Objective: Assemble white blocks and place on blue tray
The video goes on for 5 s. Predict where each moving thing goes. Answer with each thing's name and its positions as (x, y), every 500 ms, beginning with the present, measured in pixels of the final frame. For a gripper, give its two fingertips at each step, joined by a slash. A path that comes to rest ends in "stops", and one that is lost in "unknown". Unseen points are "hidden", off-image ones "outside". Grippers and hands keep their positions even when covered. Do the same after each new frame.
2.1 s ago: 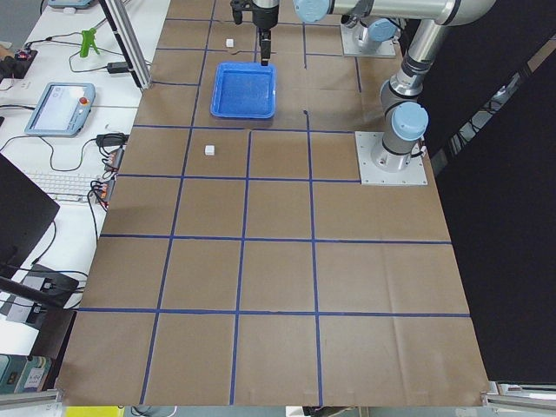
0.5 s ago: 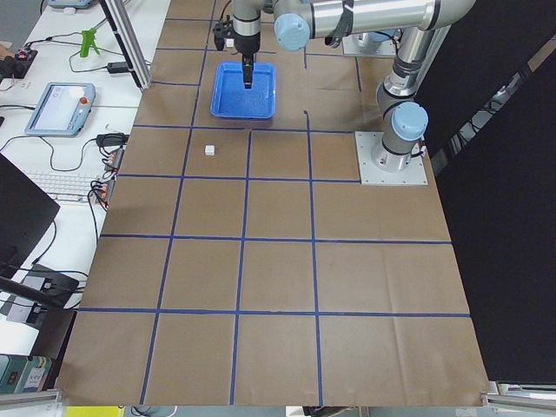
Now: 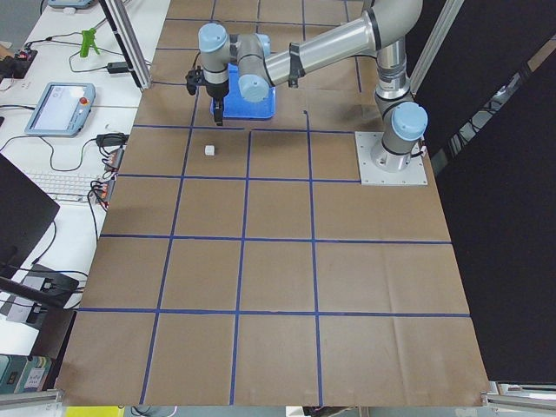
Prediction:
small white block: (209, 150) (209, 150) (209, 150) (209, 150) (210, 142) (219, 117) (237, 98) (244, 94) (247, 93) stops
small white block: hidden hidden hidden (229, 43) (229, 43) (229, 43) hidden hidden hidden (226, 25) hidden
robot's left gripper: (220, 125)/(222, 107) (219, 150)/(220, 132) (214, 155)/(216, 138) (211, 156)/(213, 144) (210, 151)/(212, 144) (217, 119)/(221, 114) (235, 98)/(242, 95) (245, 91)/(252, 91) (247, 92)/(254, 92) (247, 95)/(257, 95) (240, 87)/(260, 87)
robot's right gripper: outside outside (234, 5)/(215, 5) (231, 22)/(213, 21) (237, 36)/(220, 36) (239, 41)/(222, 41) (241, 44)/(224, 45) (235, 46)/(227, 46) (231, 41)/(224, 41) (230, 28)/(223, 28) (241, 26)/(234, 26)

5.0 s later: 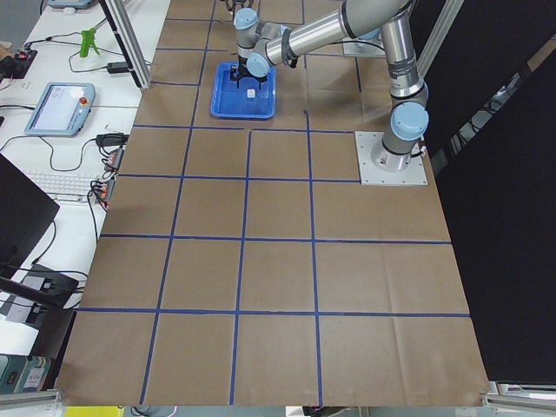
small white block: hidden (244, 41) (245, 52) (247, 70) (248, 80) (250, 84) stops
robot's left gripper: (240, 87)/(260, 88) (246, 68)/(268, 67) (258, 50)/(282, 46) (265, 56)/(286, 46) (270, 55)/(277, 40) (271, 58)/(271, 42) (267, 60)/(267, 43) stops
robot's right gripper: (241, 26)/(234, 25) (249, 37)/(242, 37) (249, 55)/(241, 55) (251, 76)/(243, 75) (251, 84)/(244, 84) (253, 89)/(245, 88) stops

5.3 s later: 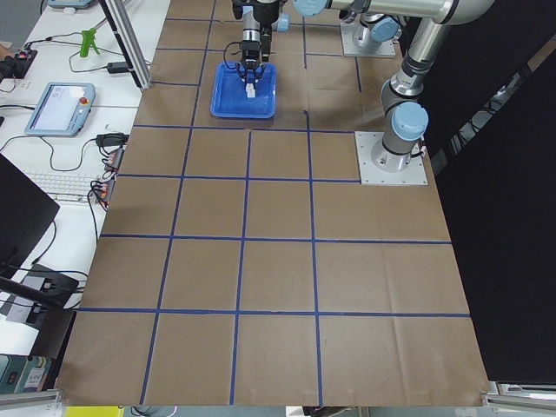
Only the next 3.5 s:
robot's right gripper: (253, 91)/(245, 91) (253, 91)/(245, 91) (255, 90)/(243, 90) (250, 83)/(232, 82) (245, 67)/(229, 64) (246, 44)/(234, 37) (254, 14)/(251, 3) outside

